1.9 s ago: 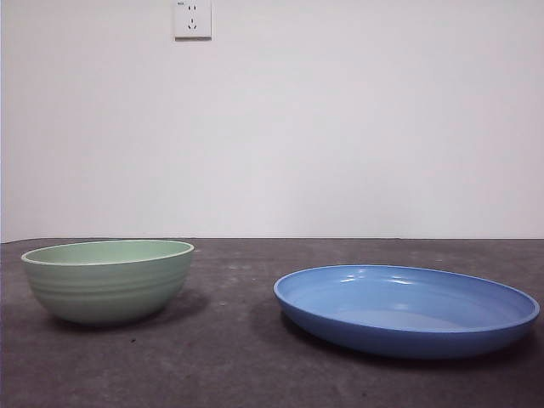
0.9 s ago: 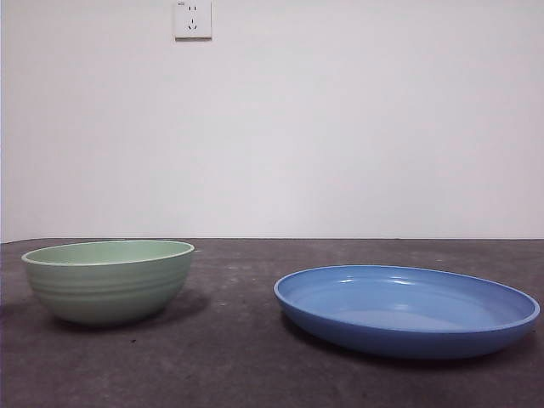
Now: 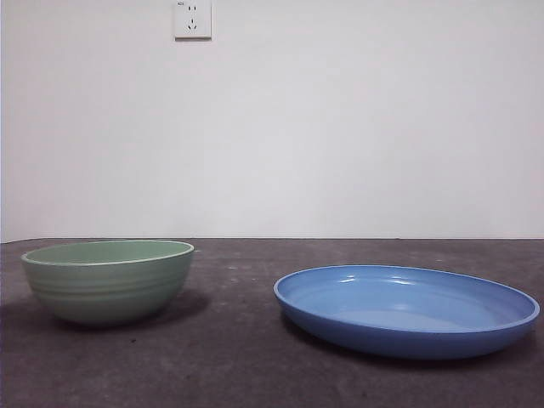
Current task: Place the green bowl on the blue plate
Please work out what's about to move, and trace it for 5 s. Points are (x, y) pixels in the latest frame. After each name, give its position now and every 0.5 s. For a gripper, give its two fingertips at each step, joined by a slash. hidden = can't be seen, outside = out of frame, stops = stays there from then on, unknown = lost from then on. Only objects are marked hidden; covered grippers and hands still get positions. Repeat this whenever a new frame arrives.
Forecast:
green bowl: (107, 281) (107, 281) (107, 281) (107, 281) (107, 281) (107, 281) (107, 281) (108, 279) (142, 256) (269, 201) (360, 226)
left gripper: outside outside outside (0, 53)/(58, 23) (7, 166)/(92, 142) (6, 252)/(96, 245) (12, 286)/(82, 281) (40, 276)/(52, 277) (78, 243)/(91, 247) (203, 193)/(212, 193) (287, 217)/(297, 216)

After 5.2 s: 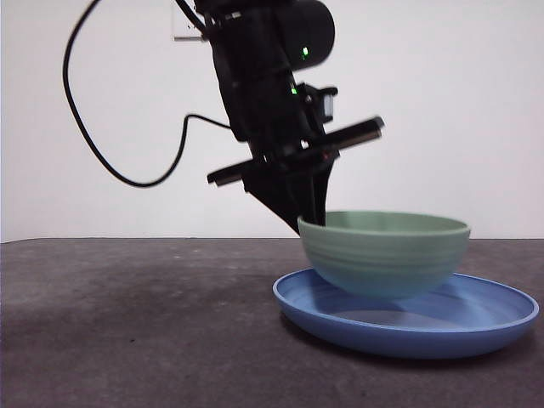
green bowl: (385, 253) (402, 278) stops
left gripper: (309, 242)/(319, 241) (323, 266)/(335, 265) (285, 206)/(365, 190) outside outside outside outside outside outside outside outside
right gripper: outside outside outside outside outside outside outside (499, 83)/(542, 110) (498, 151)/(542, 177) (487, 240)/(537, 264) (484, 287)/(514, 301)

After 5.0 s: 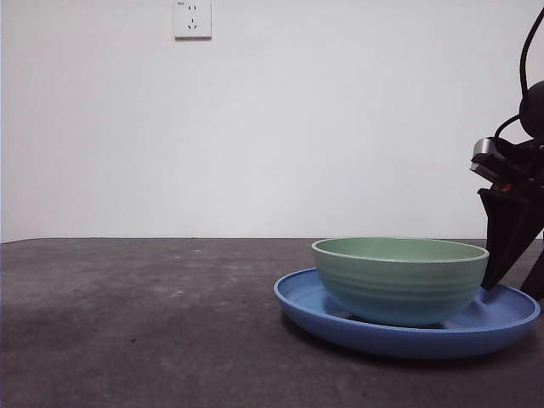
green bowl: (400, 281) (400, 281) (389, 273) (288, 242) (236, 265) (238, 277) stops
blue plate: (406, 311) (406, 311) (397, 305) (290, 271) (235, 296) (237, 308) stops
right gripper: (484, 289)/(513, 302) (483, 297)/(500, 304) (477, 295)/(487, 297) (378, 262)/(387, 263) (326, 283)/(346, 291) (344, 211)/(384, 233) (374, 94)/(426, 122) outside outside outside outside

